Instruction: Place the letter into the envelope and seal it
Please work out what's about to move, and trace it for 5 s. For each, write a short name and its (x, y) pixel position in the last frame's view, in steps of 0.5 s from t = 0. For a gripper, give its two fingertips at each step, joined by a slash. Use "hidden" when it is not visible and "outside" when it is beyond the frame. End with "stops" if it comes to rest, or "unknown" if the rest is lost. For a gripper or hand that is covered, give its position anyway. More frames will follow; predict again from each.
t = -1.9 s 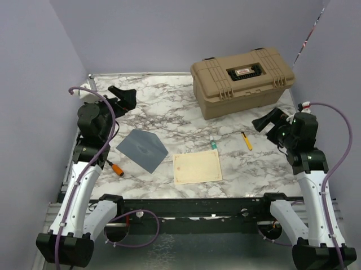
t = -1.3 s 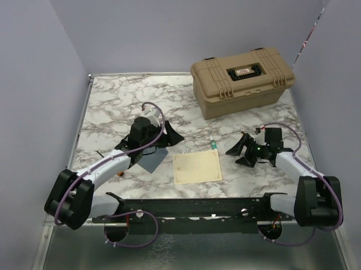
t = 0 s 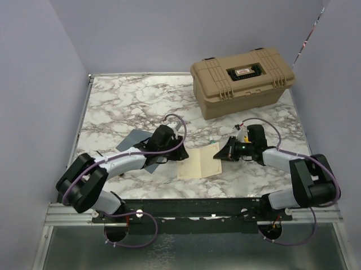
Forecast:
cream paper letter: (199, 162) (207, 115) (206, 85) (198, 78) (196, 82) (184, 86) (186, 98) (189, 106) (187, 101) (186, 92) (187, 88)
robot's left gripper: (183, 155)/(189, 156) (171, 107)/(187, 102) (187, 110)/(189, 92) (180, 94)/(178, 88) (183, 92)/(181, 88) (176, 87)/(176, 87) (183, 84)/(183, 84) (189, 93)/(189, 93) (185, 83)/(185, 83) (177, 72)/(177, 72) (166, 73)/(172, 75)
robot's right gripper: (214, 156)/(214, 156) (216, 110)/(216, 110) (216, 78)/(216, 78) (212, 76)/(212, 76) (210, 79)/(210, 79) (210, 86)/(209, 93) (205, 97)/(214, 90) (206, 114)/(204, 107) (203, 112)/(198, 105) (195, 106)/(194, 105) (192, 91)/(192, 91)

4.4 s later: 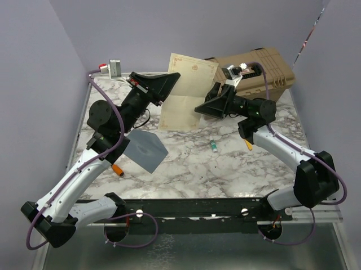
cream paper letter: (187, 93) (186, 90) (191, 79) (195, 91) (199, 106) (204, 118) (205, 118) (201, 118) (190, 110) (187, 98) (187, 95)
robot's left gripper: (178, 72)/(178, 72) (172, 73)/(174, 73) (143, 65)/(159, 69) (142, 65)/(163, 64) (168, 76)/(183, 92) (187, 112)/(191, 121) (190, 123)/(190, 123) (187, 123)/(187, 123) (190, 101)/(190, 101) (189, 83)/(189, 83) (194, 79)/(194, 79)
robot's right gripper: (195, 108)/(191, 105) (193, 96)/(193, 96) (201, 77)/(201, 77) (206, 72)/(206, 72) (202, 89)/(202, 89) (200, 105)/(200, 105) (201, 110)/(200, 109) (213, 102)/(221, 87) (219, 89)/(231, 76) (197, 105)/(202, 98) (193, 98)/(192, 96)

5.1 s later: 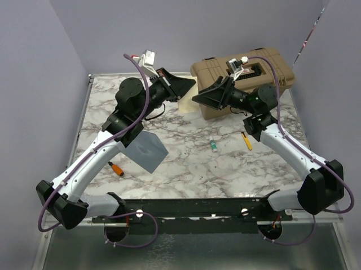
cream paper letter: (188, 94) (187, 96) (188, 89) (195, 75) (197, 74) (202, 79) (207, 72) (206, 71) (205, 73) (203, 86) (194, 114)
robot's left gripper: (194, 80)/(194, 80) (192, 79)/(192, 79) (182, 78)/(193, 77) (182, 85)/(189, 81) (187, 82)/(187, 82) (191, 87)/(191, 87) (192, 85)/(199, 87) (200, 82)/(203, 82) (204, 82)/(204, 82) (199, 94)/(199, 94) (189, 122)/(189, 122)
robot's right gripper: (193, 97)/(191, 95) (193, 97)/(192, 97) (195, 91)/(195, 91) (202, 77)/(202, 77) (202, 77)/(202, 77) (201, 77)/(200, 76) (208, 67)/(208, 67) (208, 65)/(208, 65) (206, 68)/(206, 68) (217, 73)/(216, 74) (212, 92)/(217, 71)

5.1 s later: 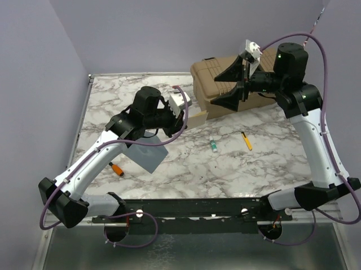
cream paper letter: (192, 120) (191, 125) (190, 130) (190, 131) (177, 129) (155, 133) (152, 134) (154, 139) (154, 143) (151, 144) (151, 145)
robot's left gripper: (188, 127)/(188, 127) (187, 134)/(187, 134) (185, 137)/(185, 137) (182, 125)/(186, 137) (153, 117)/(167, 119) (142, 144)/(148, 141) (133, 159)/(140, 153) (135, 160)/(140, 156) stops
robot's right gripper: (211, 100)/(215, 79) (195, 133)/(192, 117) (191, 137)/(190, 128) (190, 131)/(190, 131) (176, 129)/(176, 129) (153, 134)/(153, 134) (153, 135)/(153, 135) (156, 140)/(156, 140) (155, 143)/(155, 143) (152, 144)/(152, 144) (149, 147)/(153, 146)

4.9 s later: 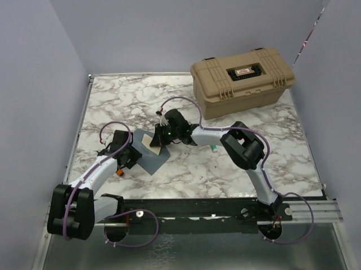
robot's left gripper: (137, 161)/(141, 156) (137, 163)/(141, 157) (142, 161)/(145, 158) (142, 160)/(146, 156) (140, 162)/(145, 156) (144, 163)/(149, 157) (144, 163)/(149, 158) (146, 158)/(152, 151) (132, 169)/(144, 158) (140, 168)/(145, 162) (142, 166)/(147, 160)
robot's right gripper: (150, 146)/(151, 146) (148, 143)/(156, 140) (153, 146)/(154, 145) (151, 147)/(159, 146) (156, 141)/(156, 141) (158, 143)/(158, 143) (155, 146)/(155, 146) (154, 149)/(154, 149) (155, 148)/(155, 148) (152, 146)/(152, 146) (150, 148)/(153, 148)

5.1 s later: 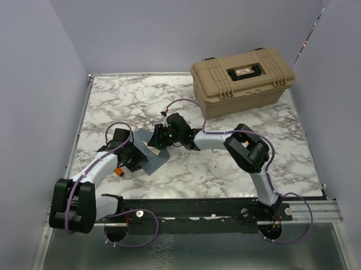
green and white glue stick: (213, 144) (213, 144) (213, 144) (213, 144) (213, 144) (213, 144) (213, 144) (213, 144) (209, 144) (189, 119) (181, 110)
robot's left gripper: (142, 166)/(147, 160) (135, 163)/(143, 155) (135, 166)/(143, 159) (139, 161)/(145, 156) (137, 162)/(144, 156) (122, 140)/(138, 129) (127, 133)/(143, 123) (130, 133)/(145, 123) (135, 132)/(150, 123) (161, 118)/(172, 114) (174, 113)/(182, 112)
robot's right gripper: (148, 145)/(155, 144) (151, 144)/(155, 143) (151, 148)/(156, 147) (150, 152)/(154, 151) (152, 148)/(158, 148) (188, 132)/(204, 132) (213, 144)/(225, 144) (210, 146)/(220, 144) (209, 141)/(210, 140) (186, 110)/(187, 110) (177, 100)/(178, 100)

